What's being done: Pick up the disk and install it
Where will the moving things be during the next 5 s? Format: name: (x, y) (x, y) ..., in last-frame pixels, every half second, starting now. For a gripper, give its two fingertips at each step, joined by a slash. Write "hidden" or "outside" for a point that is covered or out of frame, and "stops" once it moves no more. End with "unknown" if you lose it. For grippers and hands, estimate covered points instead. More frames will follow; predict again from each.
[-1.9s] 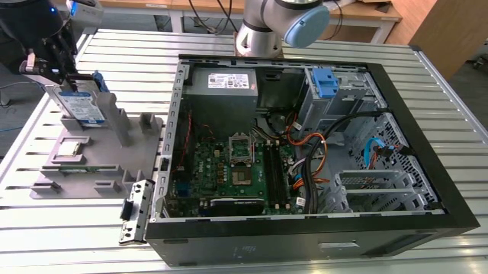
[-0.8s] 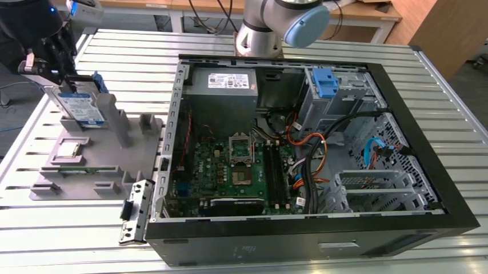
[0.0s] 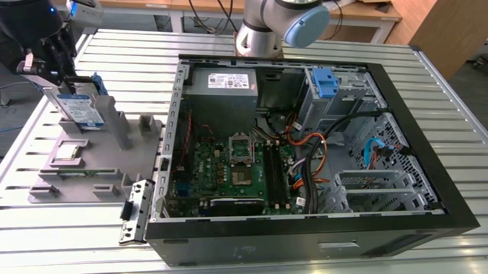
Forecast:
hard disk in blue caddy: (82, 104) (82, 104) (82, 104) (82, 104) (82, 103) (81, 101) (79, 97) (75, 92) (72, 85) stops
black robot gripper: (72, 93)/(74, 88) (72, 93)/(74, 88) (72, 93)/(74, 87) (72, 92)/(74, 87) (71, 91)/(73, 86) (69, 89)/(71, 84) (66, 85)/(68, 80) (62, 79)/(64, 74) (57, 72)/(59, 66) stops

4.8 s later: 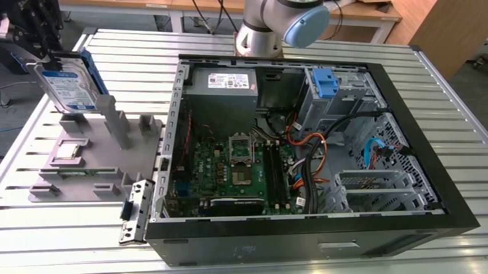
hard disk in blue caddy: (70, 83) (70, 83) (70, 83) (69, 81) (68, 78) (66, 75) (65, 72) (63, 69) (62, 67) stops
black robot gripper: (55, 69)/(57, 64) (55, 69)/(57, 64) (55, 69)/(57, 63) (53, 66)/(55, 61) (50, 62)/(53, 57) (48, 59)/(50, 53) (45, 55)/(47, 49) (43, 52)/(45, 46) (41, 49)/(43, 43) stops

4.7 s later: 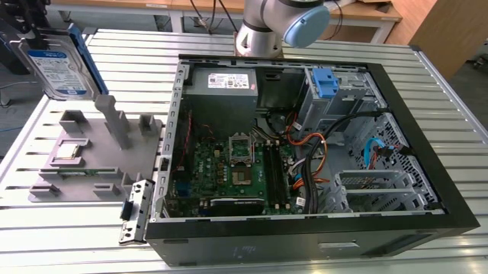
hard disk in blue caddy: (61, 66) (61, 65) (60, 64) (59, 62) (58, 60) (57, 59) stops
black robot gripper: (40, 48)/(43, 43) (39, 47)/(42, 41) (38, 45)/(41, 39) (37, 43)/(39, 37) (35, 40)/(38, 35) (34, 38)/(36, 33) (33, 37)/(35, 31) stops

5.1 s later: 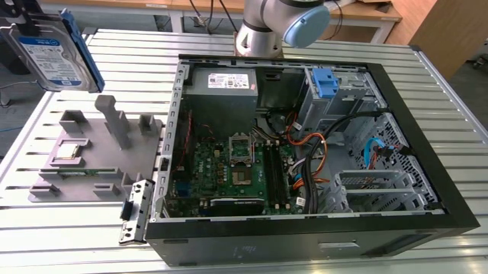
hard disk in blue caddy: (56, 55) (55, 54) (54, 53) (53, 50) (53, 49) (52, 48) (51, 47) (51, 46) (50, 44) (49, 42) (47, 40)
black robot gripper: (31, 34)/(34, 29) (31, 33)/(33, 28) (29, 31)/(32, 26) (27, 29)/(30, 24) (27, 28)/(29, 22) (26, 26)/(28, 21) (25, 25)/(27, 19) (24, 23)/(26, 18) (23, 21)/(25, 16) (21, 19)/(23, 14) (20, 16)/(22, 11)

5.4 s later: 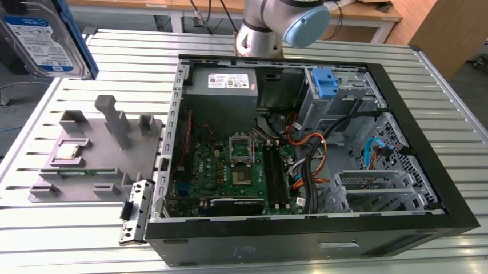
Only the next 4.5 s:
black robot gripper: (18, 14)/(21, 9) (17, 13)/(19, 8) (16, 12)/(18, 6) (15, 11)/(18, 5) (15, 10)/(17, 4) (14, 9)/(16, 3) (13, 8)/(16, 3) stops

